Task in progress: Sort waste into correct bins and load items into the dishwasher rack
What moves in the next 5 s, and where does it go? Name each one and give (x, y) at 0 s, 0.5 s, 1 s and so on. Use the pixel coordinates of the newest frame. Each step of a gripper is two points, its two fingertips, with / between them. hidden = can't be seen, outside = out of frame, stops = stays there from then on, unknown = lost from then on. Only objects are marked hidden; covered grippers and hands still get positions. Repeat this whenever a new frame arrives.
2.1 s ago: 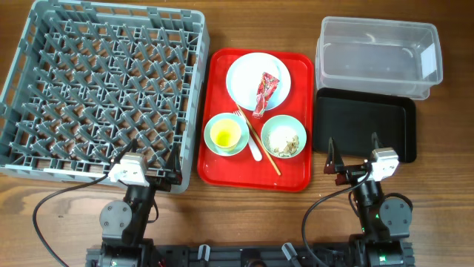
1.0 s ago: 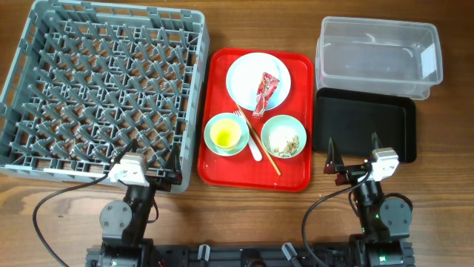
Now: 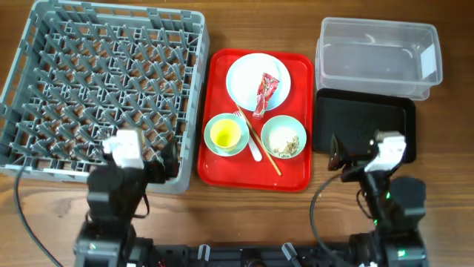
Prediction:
red wrapper: (265, 93) (265, 93) (265, 93) (264, 93) (329, 61) (358, 63) hidden hidden hidden (372, 61) hidden
crumpled white napkin: (261, 76) (261, 76) (261, 76) (262, 78) (263, 79) (263, 80) hidden hidden hidden (334, 70) hidden
green bowl: (284, 136) (284, 136) (284, 136) (284, 136) (284, 136) (284, 136) (284, 136) (284, 136) (284, 136) (294, 131) (320, 116)
rice and food scraps: (284, 141) (284, 141) (284, 141) (284, 141) (284, 141) (284, 141) (284, 141) (284, 141) (284, 141) (294, 135) (321, 121)
robot's right gripper: (334, 133)/(374, 131) (305, 95)/(339, 93) (255, 88)/(283, 89) (263, 101)/(263, 101) (350, 23)/(373, 33) (255, 63)/(284, 64) (264, 86)/(264, 86) (334, 38)/(367, 51) (276, 126)/(301, 126) (261, 135)/(267, 135) (273, 114)/(273, 114)

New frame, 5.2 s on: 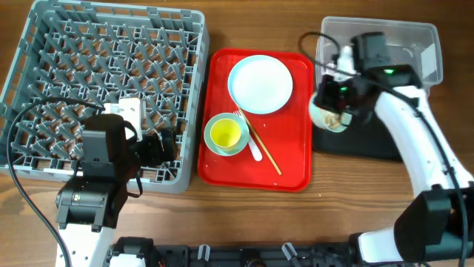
green bowl: (330, 111) (343, 103) (342, 100) (309, 95) (261, 90) stops
rice and food scraps: (331, 116) (341, 126) (347, 125) (351, 124) stops
yellow cup: (226, 133) (226, 133) (226, 133) (226, 133) (226, 133) (227, 136) (229, 104) (221, 96) (211, 96) (200, 96) (116, 116)
robot's left gripper: (134, 131)/(174, 130) (134, 131)/(174, 130) (134, 131)/(174, 130) (134, 131)/(174, 130) (134, 131)/(174, 130) (134, 131)/(174, 130) (177, 97)/(208, 108) (217, 98)/(223, 130) (218, 102)/(222, 126) (193, 100)/(204, 107) (106, 130)/(124, 122)
robot's right gripper: (311, 101)/(311, 101) (351, 92)/(351, 92) (364, 96)/(363, 96) (296, 78)/(297, 78) (244, 101)/(252, 98) (236, 138)/(242, 137) (248, 93)/(248, 93) (232, 103)/(232, 103) (228, 110)/(228, 110) (246, 99)/(255, 101) (315, 103)/(335, 105)

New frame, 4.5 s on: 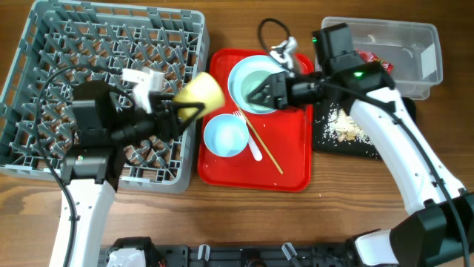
yellow cup: (200, 96) (116, 116) (124, 136) (123, 135) stops
light blue bowl: (226, 135) (226, 135) (226, 135) hidden hidden (199, 74) (158, 68) (135, 79) (127, 83) stops
robot's left gripper: (193, 100)/(204, 107) (106, 130)/(124, 122) (102, 143)/(135, 126) (183, 100)/(218, 104) (235, 139)/(249, 145) (235, 97)/(235, 97) (160, 57)/(161, 57) (120, 78)/(120, 68) (98, 72)/(112, 57) (217, 24)/(255, 28) (265, 82)/(294, 92)
robot's right gripper: (246, 99)/(255, 101) (315, 103)/(335, 105) (314, 104)/(337, 106) (341, 95)/(375, 111) (346, 96)/(379, 113) (345, 98)/(379, 115) (345, 99)/(379, 116) (345, 99)/(379, 116) (345, 99)/(379, 116) (355, 109)/(391, 128) (364, 110)/(400, 130)

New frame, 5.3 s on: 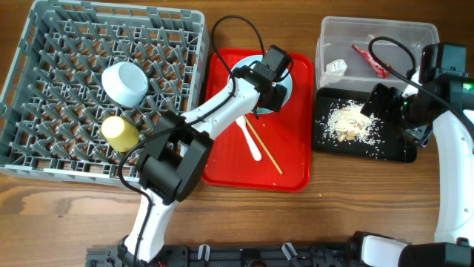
green bowl: (262, 90) (261, 89) (199, 37) (176, 36) (146, 42) (160, 33) (168, 37) (152, 51) stops
wooden chopstick: (259, 139) (259, 139) (259, 139) (259, 139) (259, 139) (259, 139) (259, 139) (259, 139) (259, 139) (259, 139) (269, 130)
robot's left gripper: (258, 92)/(278, 100) (266, 96)/(266, 96) (214, 30)/(214, 30) (179, 31)/(179, 31) (143, 35)/(143, 35) (156, 26)/(156, 26) (167, 30)/(167, 30) (120, 38)/(122, 28) (155, 66)/(174, 55) (210, 111)/(246, 104) (217, 133)/(249, 128)

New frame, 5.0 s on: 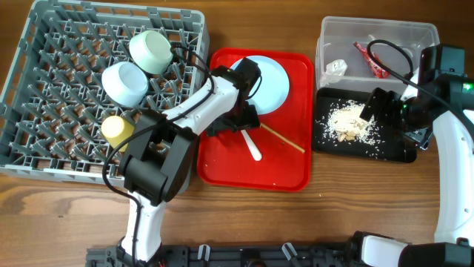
white plastic fork: (246, 136) (244, 133) (244, 130) (241, 131) (194, 100) (187, 104) hidden hidden hidden hidden hidden
wooden chopstick: (270, 129) (270, 125) (270, 122) (270, 122) (270, 122) (270, 122) (270, 122) (270, 122) (260, 130) (259, 136) (213, 96)
light blue plate: (257, 85) (260, 82) (263, 78) (263, 78) (263, 78) (263, 78) (263, 78) (263, 78) (265, 79) (269, 81) (270, 76)
robot's left gripper: (217, 133)/(248, 128) (226, 125)/(242, 122) (230, 118)/(241, 115) (232, 116)/(239, 115) (189, 73)/(194, 73) (167, 76)/(184, 77) (242, 90)/(269, 85) (257, 129)/(280, 126) (258, 136)/(264, 135) (260, 143)/(260, 143) (192, 91)/(192, 91)
robot's right gripper: (362, 115)/(399, 135) (362, 115)/(399, 135) (362, 115)/(399, 135) (362, 115)/(399, 135) (362, 116)/(399, 136) (362, 117)/(399, 137) (362, 117)/(399, 137) (360, 117)/(397, 137) (360, 117)/(397, 137) (360, 118)/(397, 137) (349, 114)/(384, 131)

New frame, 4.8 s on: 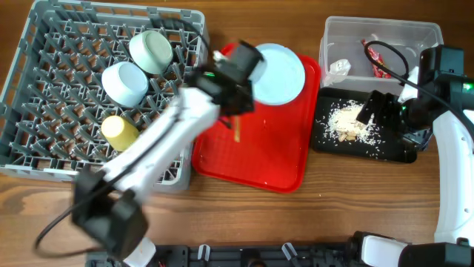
rice and food scraps: (351, 124) (351, 124) (351, 124) (351, 124) (353, 122) (361, 122) stops
wooden chopstick: (236, 100) (179, 90) (179, 96) stops
light blue plate: (273, 74) (267, 79) (267, 79) (267, 79) (267, 79) (268, 78) (268, 78) (268, 78) (265, 85) (254, 90) (249, 84)
red tray: (257, 117) (257, 117) (257, 117) (257, 117) (257, 117) (267, 117) stops
black tray: (364, 125) (364, 125) (364, 125) (364, 125) (366, 125) (374, 123) stops
robot's left gripper: (240, 107)/(240, 107) (181, 91)/(181, 91) (169, 96)/(187, 98) (174, 86)/(189, 84) (172, 82)/(188, 80) (172, 82)/(188, 80) (183, 71)/(212, 71) (267, 63)/(294, 75) (269, 110)/(279, 118) (271, 114)/(274, 116) (273, 114)/(273, 114)
robot's right gripper: (358, 118)/(395, 136) (338, 112)/(372, 126) (312, 118)/(344, 124) (294, 149)/(294, 149) (297, 175)/(298, 175) (316, 165)/(316, 165) (300, 132)/(316, 134) (356, 117)/(385, 130) stops

